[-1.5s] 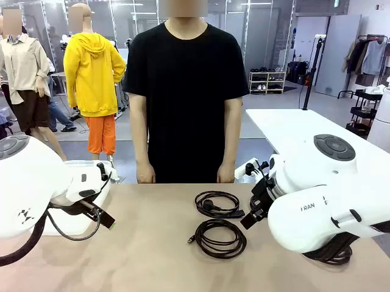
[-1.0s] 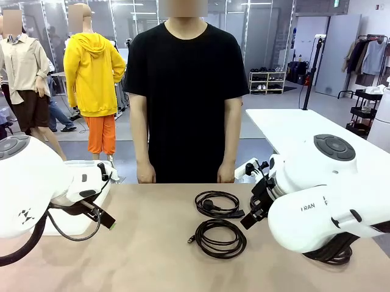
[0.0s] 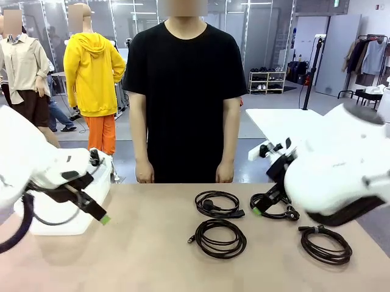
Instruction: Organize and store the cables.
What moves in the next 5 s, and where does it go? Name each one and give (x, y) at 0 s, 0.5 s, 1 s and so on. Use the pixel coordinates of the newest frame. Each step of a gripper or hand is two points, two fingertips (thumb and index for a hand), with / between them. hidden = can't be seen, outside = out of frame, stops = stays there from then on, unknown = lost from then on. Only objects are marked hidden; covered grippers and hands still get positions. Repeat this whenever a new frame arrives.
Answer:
coiled black power cord: (219, 204) (219, 204) (219, 204) (219, 204) (219, 204) (219, 204) (217, 203) (204, 187) (209, 154) (218, 135) (237, 126)
hand on the left: (153, 182)/(149, 186) (154, 182)/(150, 186) (154, 182)/(151, 186) (157, 182)/(153, 185) (167, 182)/(163, 186) (175, 181)/(172, 185) (172, 172)/(169, 175) (168, 177)/(165, 181) (195, 160)/(199, 167) (231, 137)/(235, 143) (256, 127)/(257, 130)
hand on the right: (217, 181)/(221, 186) (218, 181)/(222, 185) (218, 181)/(222, 185) (221, 181)/(225, 185) (226, 180)/(230, 184) (230, 177)/(232, 183) (224, 208)/(226, 215) (215, 181)/(221, 191) (219, 147)/(229, 155) (228, 130)/(237, 137) (247, 121)/(254, 128)
robot's left gripper: (105, 221)/(88, 207) (42, 204)/(36, 188) outside outside outside stops
robot's right gripper: (277, 196)/(258, 210) (321, 168)/(305, 181) (383, 148)/(365, 157) outside/(389, 162) stops

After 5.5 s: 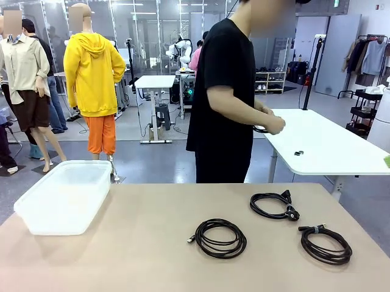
coiled black power cord: (257, 122) (249, 119) (273, 124) (277, 121) (276, 119) (273, 117) (270, 118) (269, 119) (269, 119) (271, 121) (273, 119)
gray velcro cable tie: (297, 153) (297, 153) (292, 139) (284, 116) (280, 110) (275, 108) (270, 109) (269, 110) (270, 111) (272, 113) (275, 111)
hand on the left: (284, 122)/(283, 127) (294, 151)/(297, 151) (293, 136)/(292, 142) (284, 115)/(282, 119) (280, 109)/(277, 113) (276, 108)/(273, 112) (270, 110)/(267, 115) (268, 111)/(267, 116) (270, 111)/(268, 116) (271, 109)/(272, 116) (274, 108)/(274, 114)
hand on the right: (267, 113)/(274, 119) outside (275, 118)/(283, 119) (276, 109)/(283, 112) (273, 105)/(280, 108) (268, 103)/(275, 105) (266, 104)/(273, 104) (264, 105)/(271, 105) (265, 105)/(271, 105) (268, 106)/(276, 106) (271, 104)/(280, 104)
robot's right gripper: outside/(388, 162) (363, 151)/(336, 152) (345, 159)/(317, 158) (344, 161)/(317, 159) (336, 164)/(309, 163) (319, 174)/(292, 172) (311, 191)/(285, 188) (305, 205)/(279, 202) (303, 208)/(278, 204) (293, 212)/(285, 211) (288, 210)/(288, 210)

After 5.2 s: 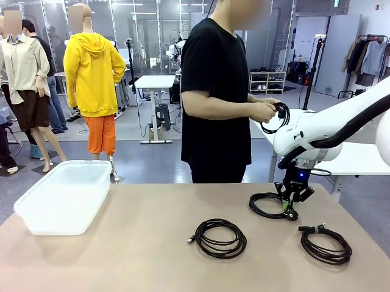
coiled black power cord: (274, 119) (273, 118) (272, 117) (272, 117) hidden hidden hidden hidden hidden (264, 114) (265, 115)
black power cord with gray strap: (272, 205) (273, 193) (271, 181) (239, 176) (200, 193) (168, 214) (164, 225) stops
hand on the left: (275, 108)/(275, 114) (274, 109)/(275, 115) (274, 107)/(275, 113) outside outside outside (275, 96)/(279, 99) (275, 95)/(279, 98) (272, 94)/(278, 98) (275, 96)/(278, 102) (277, 96)/(279, 103)
hand on the right: (272, 103)/(282, 103) (271, 103)/(280, 103) (271, 101)/(278, 100) outside outside (264, 96)/(271, 97) (267, 94)/(274, 95) (267, 94)/(274, 95) (266, 94)/(273, 95) (270, 93)/(278, 94) (273, 93)/(280, 95)
robot's right gripper: (291, 210)/(285, 209) (291, 196)/(286, 196) (291, 179)/(286, 179) (260, 174)/(255, 174) (210, 183)/(205, 183) (188, 210)/(183, 210) (186, 219)/(174, 221) (189, 214)/(170, 216) (205, 197)/(182, 202) (251, 177)/(229, 182) (318, 174)/(300, 177)

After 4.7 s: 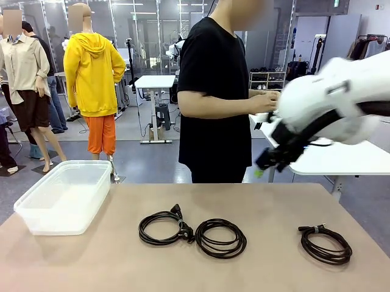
coiled black power cord: (264, 114) (265, 116) (265, 117) (265, 118) (265, 120) (264, 121) (258, 127) (252, 133) (247, 139) (250, 151) (253, 165)
gray velcro cable tie: hidden hidden hidden hidden hidden hidden hidden hidden (256, 140) (261, 153) (266, 169)
hand on the left: (277, 96)/(278, 103) (277, 97)/(280, 103) (278, 100)/(281, 108) (279, 101)/(282, 109) (279, 103)/(281, 111) (278, 108)/(278, 116) (268, 118)/(269, 125) (259, 127)/(260, 135) (249, 136)/(250, 144) (243, 150)/(242, 157) (238, 165)/(235, 171)
hand on the right: (272, 93)/(280, 94) (273, 93)/(281, 96) (275, 96)/(283, 102) (275, 98)/(283, 104) (275, 100)/(283, 105) (275, 103)/(282, 106) (267, 114)/(275, 117) (259, 124)/(268, 127) (251, 134)/(261, 138) (251, 142)/(256, 148) (251, 148)/(253, 155)
robot's left gripper: outside outside outside outside (24, 182)/(17, 169) (123, 194)/(108, 181) (173, 201)/(155, 189) (176, 195)/(158, 184) (176, 197)/(155, 187) (186, 198)/(158, 196) (190, 194)/(164, 198)
robot's right gripper: (276, 172)/(255, 176) (343, 181)/(327, 184) (385, 192)/(370, 200) (388, 198)/(373, 207) stops

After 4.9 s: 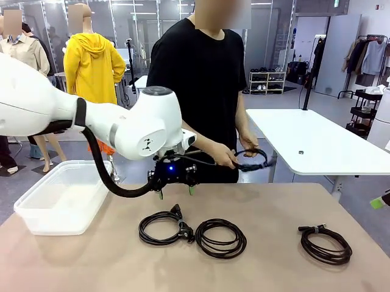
coiled black power cord: (252, 161) (258, 183) (263, 205) (264, 210) stops
black power cord with gray strap: (165, 227) (165, 227) (165, 227) (165, 227) (165, 227) (164, 221) (159, 196) (151, 187) (143, 181) (104, 159) (83, 171)
coiled black cable with silver connector: (219, 238) (219, 238) (219, 238) (219, 238) (219, 238) (219, 238) (219, 238) (219, 238) (219, 238) (217, 236) (207, 224)
gray velcro cable tie: (265, 164) (267, 189) (270, 213) (270, 219) stops
hand on the left: (238, 161)/(235, 168) (242, 179)/(237, 184) (246, 197)/(239, 201) (241, 188)/(236, 192) (233, 177)/(229, 181) (217, 181)/(212, 185) (208, 181)/(204, 185) (212, 178)/(209, 180) (220, 177)/(219, 182) (210, 205)/(202, 213) (205, 203)/(200, 210)
hand on the right: (251, 148)/(252, 155) (251, 151)/(254, 157) (252, 154)/(256, 158) (246, 157)/(250, 161) (242, 160)/(244, 165) (249, 165)/(250, 169) (260, 170)/(261, 175) (267, 179)/(269, 182) (265, 180)/(267, 184) (254, 173)/(254, 179) (253, 173)/(253, 179)
robot's left gripper: (190, 194)/(163, 197) (191, 203)/(166, 207) (192, 214)/(167, 218) (190, 223)/(174, 225) (186, 224)/(178, 225) (186, 222)/(181, 223) (181, 187)/(175, 187) (176, 185)/(170, 184) (175, 183)/(170, 183) (117, 151)/(112, 150) (80, 157)/(74, 156)

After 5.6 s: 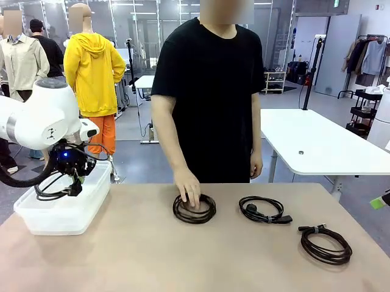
black power cord with gray strap: (57, 185) (61, 191) (66, 197) (69, 202) stops
coiled black cable with silver connector: (194, 209) (220, 180) (245, 152) (267, 129) (271, 126) (273, 125) (273, 125) (277, 121) (280, 117) (293, 115) (310, 116)
hand on the left: (199, 200)/(197, 208) (223, 174)/(224, 182) (248, 148)/(250, 155) (269, 127)/(273, 134) (277, 125)/(279, 132) (281, 124)/(280, 130) (281, 123)/(279, 130) (287, 120)/(285, 126) (294, 116)/(291, 122) (297, 129)/(297, 132) (294, 151)/(300, 151)
hand on the right: (252, 174)/(252, 178) (262, 158)/(262, 163) (273, 142)/(271, 148) (282, 129)/(280, 136) (286, 127)/(285, 133) (287, 126)/(287, 132) (286, 126)/(286, 133) (289, 120)/(291, 126) (292, 114)/(296, 120) (298, 109)/(305, 113) (305, 108)/(315, 109)
robot's left gripper: (82, 181)/(77, 181) (87, 192)/(72, 191) (87, 191)/(67, 190) (91, 185)/(64, 185) (91, 186)/(64, 186) (91, 186)/(64, 186) (92, 178)/(66, 175) (74, 164)/(55, 159) (20, 173)/(14, 164) outside outside

